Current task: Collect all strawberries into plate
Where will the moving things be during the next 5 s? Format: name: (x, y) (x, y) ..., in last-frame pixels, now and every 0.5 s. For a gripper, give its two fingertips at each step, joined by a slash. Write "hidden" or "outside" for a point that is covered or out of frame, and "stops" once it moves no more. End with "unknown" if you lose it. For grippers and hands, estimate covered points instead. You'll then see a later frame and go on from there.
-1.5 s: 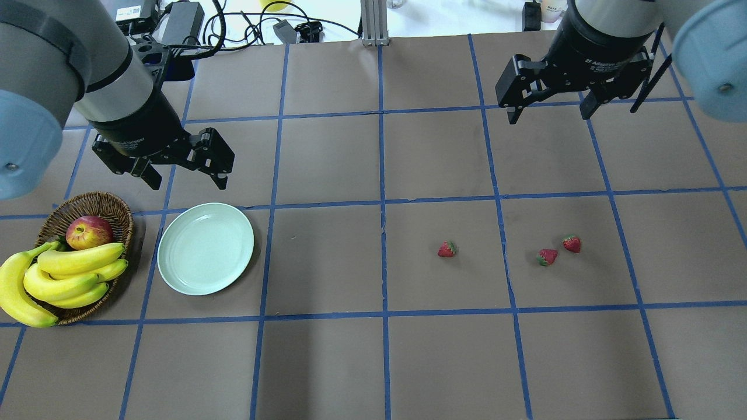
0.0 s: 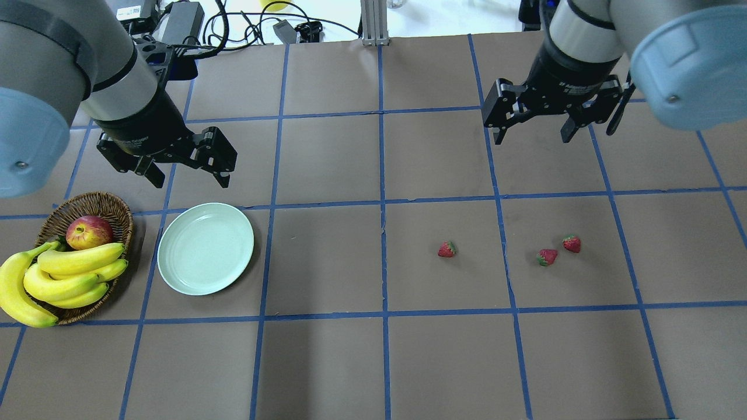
red strawberry: (446, 250) (446, 250) (446, 250) (446, 250) (446, 250) (445, 249) (405, 238) (377, 240) (350, 244) stops
robot's right gripper: (498, 139)/(560, 137) (427, 183)/(477, 186) (423, 232)/(466, 235) (430, 245)/(464, 247) (433, 251)/(461, 253) (438, 250)/(453, 251) (401, 239)/(416, 242) (348, 236)/(363, 240) (341, 235)/(367, 241) (396, 200)/(439, 209) (477, 225)/(519, 231)

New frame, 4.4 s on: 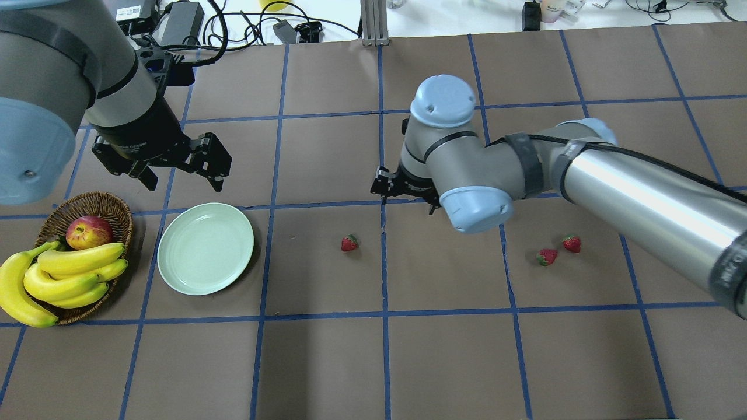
red strawberry: (547, 257) (547, 257) (547, 257) (547, 257) (545, 257) (529, 252) (505, 241) (418, 227) (372, 223) (339, 222) (344, 223)
robot's right gripper: (386, 201)/(428, 211) (471, 222)/(513, 227) (508, 239)/(549, 243) (521, 249)/(560, 252) (523, 258)/(555, 260) (530, 258)/(546, 258) (503, 243)/(518, 246) (407, 228)/(421, 233) (342, 213)/(356, 219) (327, 220)/(340, 226) (324, 217)/(352, 229)

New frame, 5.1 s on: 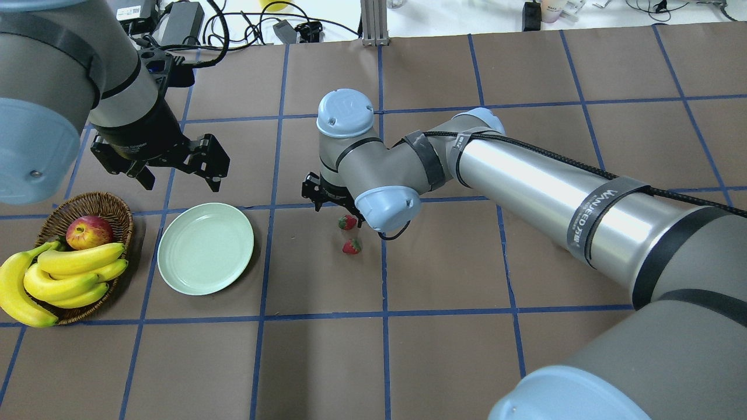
red strawberry: hidden hidden (571, 244) (571, 244) (572, 244) (573, 244) (536, 237) (461, 231) (401, 232) (341, 232) (306, 233)
robot's left gripper: (155, 185)/(216, 187) (156, 186)/(216, 187) (156, 186)/(216, 187) (157, 187)/(217, 188) (158, 187)/(218, 188) (157, 181)/(217, 182) (159, 181)/(218, 181) (163, 172)/(221, 173) stops
robot's right gripper: (324, 209)/(358, 223) (374, 182)/(415, 193) (466, 203)/(510, 207) (552, 225)/(592, 219) (554, 247)/(589, 242) (563, 247)/(579, 245) (519, 235)/(534, 236) (405, 235)/(420, 240) (343, 235)/(357, 241) (331, 231)/(351, 240) (330, 216)/(365, 231)

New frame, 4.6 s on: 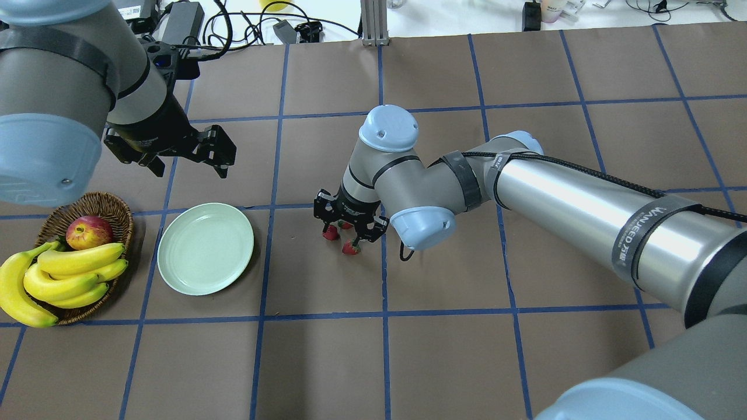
red strawberry: (331, 232) (301, 233) (281, 233) stops
robot's left gripper: (166, 172)/(223, 173) (167, 172)/(224, 173) (168, 175)/(225, 175) (176, 180)/(233, 182) (180, 183)/(236, 185) (181, 186)/(238, 187) (208, 202)/(262, 195) (230, 227)/(280, 213) (246, 247)/(291, 230) (254, 245)/(292, 221) (264, 241)/(296, 213)
robot's right gripper: (329, 229)/(353, 240) (335, 213)/(371, 228) (395, 188)/(435, 198) (477, 157)/(527, 161) (498, 100)/(560, 102) (500, 84)/(564, 81) (509, 87)/(574, 83) stops

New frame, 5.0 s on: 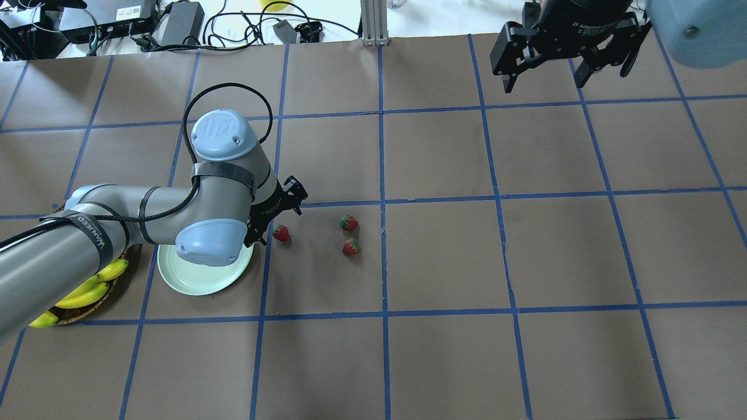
red strawberry: (281, 233) (281, 233) (284, 232) (285, 231) (280, 219) (256, 213) (236, 225) (226, 241) (218, 257) (212, 267) (212, 267)
robot's left gripper: (264, 241)/(296, 213) (269, 243)/(298, 217) (273, 242)/(298, 220) (282, 236)/(292, 227) (278, 228)/(289, 219) (250, 221)/(264, 213) (218, 245)/(232, 238) (207, 264)/(222, 258) (195, 259)/(232, 245) (255, 222)/(293, 197) (307, 211)/(341, 182)

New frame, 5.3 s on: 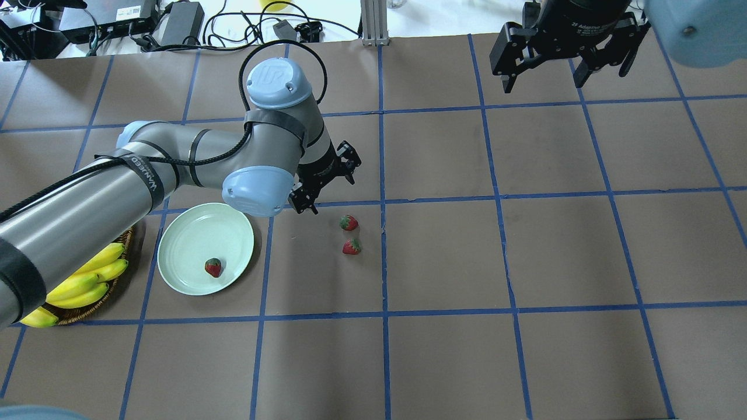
red strawberry: (348, 223) (348, 223) (348, 223) (344, 218) (316, 204) (258, 210) (223, 236) (223, 238) (227, 225) (235, 226) (237, 228)
robot's left gripper: (315, 210)/(348, 182) (329, 226)/(361, 202) (335, 234)/(362, 213) (342, 226)/(354, 217) (312, 209)/(326, 202) (252, 216)/(268, 211) (211, 245)/(227, 241) (201, 252)/(225, 245) (189, 247)/(234, 234) (221, 238)/(266, 224) (287, 238)/(322, 210)

